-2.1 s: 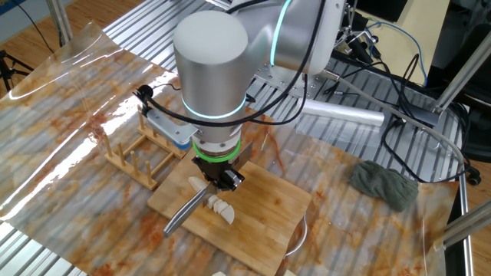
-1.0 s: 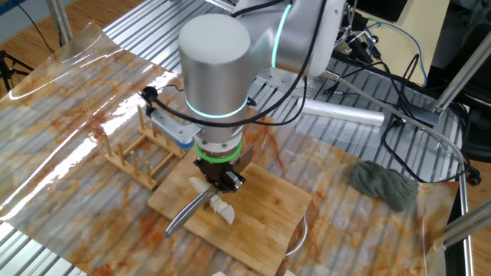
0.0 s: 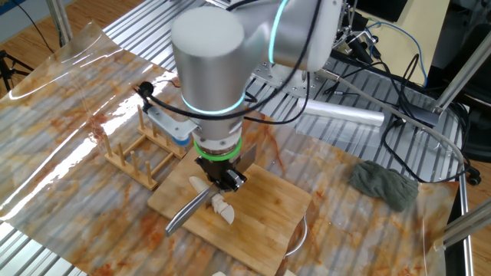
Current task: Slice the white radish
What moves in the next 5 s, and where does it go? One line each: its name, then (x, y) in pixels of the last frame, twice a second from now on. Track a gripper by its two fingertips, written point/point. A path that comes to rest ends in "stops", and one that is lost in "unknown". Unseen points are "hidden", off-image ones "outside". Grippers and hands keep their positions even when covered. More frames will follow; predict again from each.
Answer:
steel cleaver: (217, 184) (216, 176) (215, 174) (213, 173) (212, 173) (212, 180) (213, 181) (213, 179) (213, 182) (214, 184) (214, 177)
white radish slice: (217, 199) (216, 191) (215, 189) (213, 188) (212, 189) (212, 195) (216, 197) (232, 195) stops
gripper: (222, 190)/(222, 190) (223, 182)/(222, 181) (219, 178)/(219, 178) (218, 179)/(217, 179) (217, 180)/(217, 179) (217, 185)/(217, 185) (218, 186)/(217, 186) (218, 185)/(217, 185) (218, 189)/(218, 189) (220, 190)/(220, 190) (221, 181)/(221, 181)

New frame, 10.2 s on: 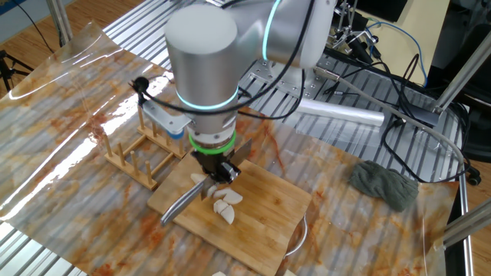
steel cleaver: (213, 178) (214, 178) (214, 179) (214, 171) (213, 166) (212, 164) (211, 166) (210, 172) stops
white radish slice: (212, 190) (212, 191) (213, 192) (214, 185) (214, 179) (212, 178) (210, 180) (208, 184) stops
gripper: (218, 184)/(218, 184) (219, 185)/(219, 185) (219, 185)/(219, 185) (220, 176)/(220, 176) (219, 170)/(219, 169) (217, 170)/(217, 170) (216, 172)/(216, 172) (215, 181)/(215, 180) (215, 180)/(215, 180) (215, 177)/(215, 177) (216, 182)/(215, 182)

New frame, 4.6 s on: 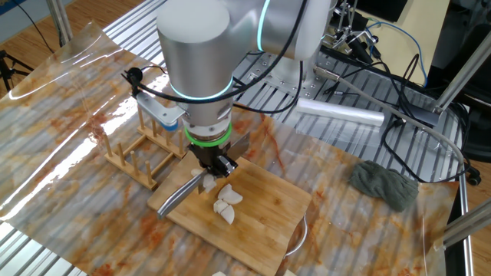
white radish slice: (209, 181) (209, 185) (205, 191) (202, 196) stops

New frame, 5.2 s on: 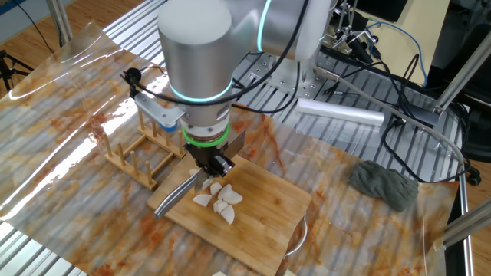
steel cleaver: (207, 170) (208, 173) (206, 176) (207, 175) (207, 169) (206, 164) (206, 162) (206, 161) (206, 161) (203, 159) (202, 158)
gripper: (210, 178)/(210, 178) (212, 179)/(211, 179) (212, 181)/(211, 181) (212, 178)/(212, 178) (212, 169)/(212, 169) (211, 166)/(211, 166) (211, 167)/(211, 167) (211, 167)/(211, 166) (211, 167)/(210, 166) (207, 165)/(207, 165) (207, 164)/(207, 164)

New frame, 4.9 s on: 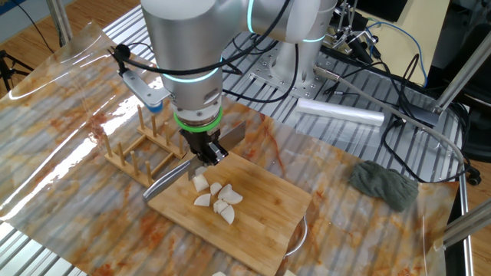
steel cleaver: (202, 158) (203, 159) (203, 161) (204, 164) (205, 169) (205, 166) (206, 168) (205, 171) (206, 163) (201, 156) (201, 158)
gripper: (207, 164)/(207, 164) (207, 166)/(207, 165) (208, 166)/(208, 166) (208, 170)/(208, 170) (209, 176)/(209, 176) (209, 171)/(209, 171) (208, 177)/(208, 176) (209, 177)/(209, 177) (210, 169)/(210, 169) (205, 161)/(205, 161) (205, 164)/(205, 164)

